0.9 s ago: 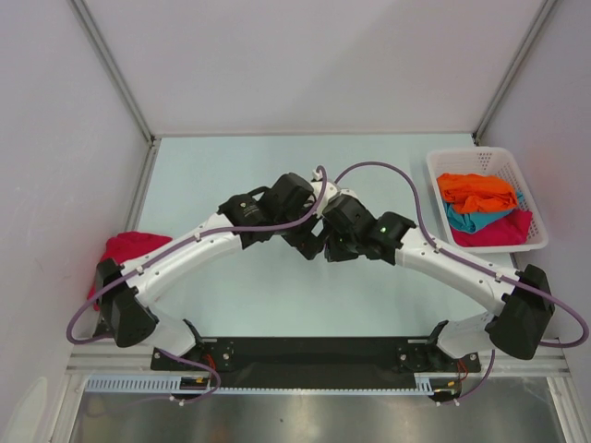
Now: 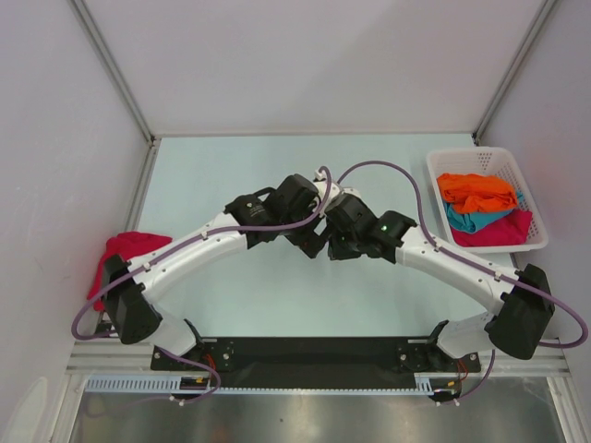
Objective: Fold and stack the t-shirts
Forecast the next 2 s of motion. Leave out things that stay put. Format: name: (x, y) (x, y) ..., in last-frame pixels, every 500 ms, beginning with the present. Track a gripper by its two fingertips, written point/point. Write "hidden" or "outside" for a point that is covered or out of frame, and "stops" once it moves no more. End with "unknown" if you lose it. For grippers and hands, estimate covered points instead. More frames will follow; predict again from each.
robot's left gripper: (298, 223)/(322, 246) (295, 223)/(322, 244) (283, 218)/(312, 228) (285, 211)/(314, 214) (287, 207)/(315, 211)
robot's right gripper: (329, 253)/(335, 252) (332, 254)/(338, 253) (322, 252)/(329, 251) (318, 249)/(324, 249) (311, 249)/(319, 248)

